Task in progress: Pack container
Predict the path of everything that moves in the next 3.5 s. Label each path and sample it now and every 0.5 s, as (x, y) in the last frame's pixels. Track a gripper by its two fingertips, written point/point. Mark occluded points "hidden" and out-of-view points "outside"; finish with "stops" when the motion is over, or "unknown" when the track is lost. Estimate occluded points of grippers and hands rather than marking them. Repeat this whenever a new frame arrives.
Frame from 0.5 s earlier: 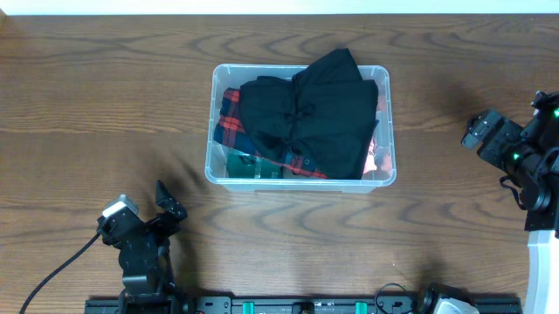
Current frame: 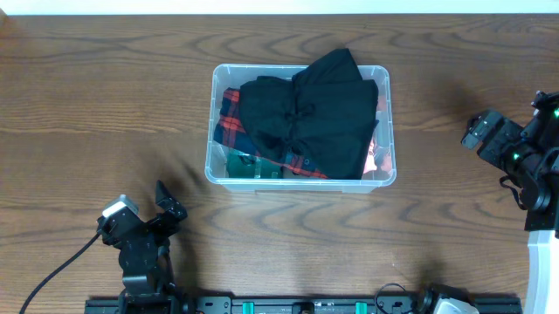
right gripper: (466, 142)/(472, 120) (448, 155)/(469, 140) (431, 168)/(466, 159) (414, 181)/(464, 178) (405, 184)/(455, 181) (398, 187)/(448, 183) stops

